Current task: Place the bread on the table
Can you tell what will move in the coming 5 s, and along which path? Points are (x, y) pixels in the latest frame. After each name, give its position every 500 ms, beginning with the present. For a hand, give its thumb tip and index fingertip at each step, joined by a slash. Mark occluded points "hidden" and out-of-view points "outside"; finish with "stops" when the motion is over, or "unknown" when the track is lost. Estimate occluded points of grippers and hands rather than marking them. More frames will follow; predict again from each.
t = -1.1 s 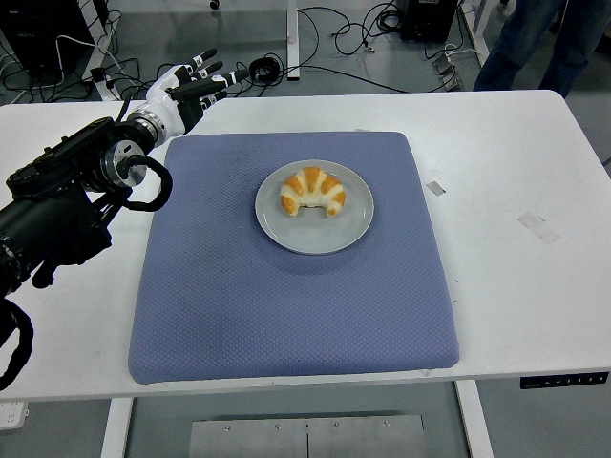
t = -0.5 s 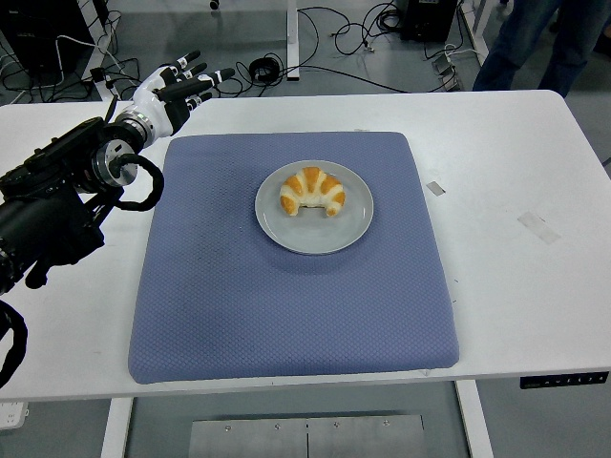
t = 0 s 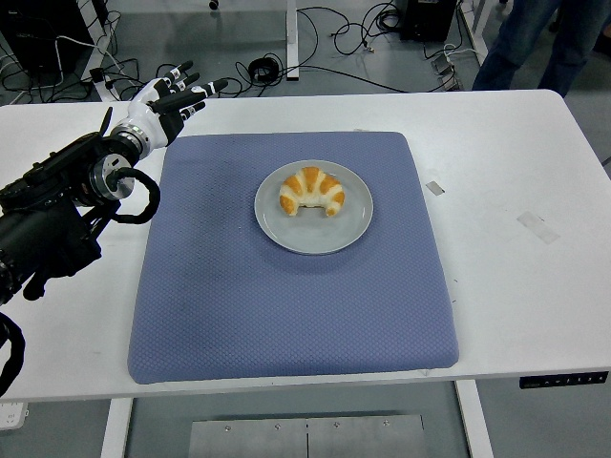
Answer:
black and white robot hand: (226, 83)/(191, 64) (239, 80)/(204, 56) (256, 78)/(222, 38) (269, 113)/(249, 53) (293, 153)/(293, 84) (314, 180)/(332, 110) (318, 197)/(346, 131) (302, 200)/(330, 140) (304, 203)/(329, 152) (309, 206)/(333, 162) (312, 192)/(327, 172)

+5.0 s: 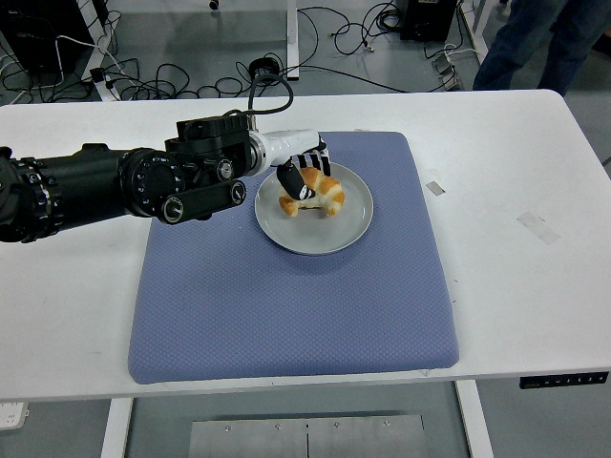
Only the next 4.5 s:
croissant bread: (312, 192) (282, 151) (237, 151) (225, 157) (221, 162) stops
black and white robot hand: (313, 194)/(328, 174) (284, 152)/(294, 131) (239, 152)/(248, 128) (229, 160)/(237, 131) (227, 146)/(227, 86) (239, 120)/(220, 58) (224, 89)/(189, 52) (195, 59)/(159, 41) (190, 50)/(156, 34) (193, 54)/(159, 37)

